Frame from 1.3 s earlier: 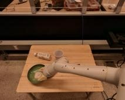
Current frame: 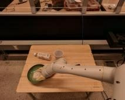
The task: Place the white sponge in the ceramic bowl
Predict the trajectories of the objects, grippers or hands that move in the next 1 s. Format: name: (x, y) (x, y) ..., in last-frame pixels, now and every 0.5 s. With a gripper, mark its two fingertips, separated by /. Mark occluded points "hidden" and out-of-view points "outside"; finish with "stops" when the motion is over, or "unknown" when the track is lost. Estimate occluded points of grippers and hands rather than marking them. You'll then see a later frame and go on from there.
white sponge: (37, 75) (34, 74) (38, 68)
robot's right gripper: (36, 76)/(37, 71) (34, 72)/(34, 71) (37, 70)/(37, 64)

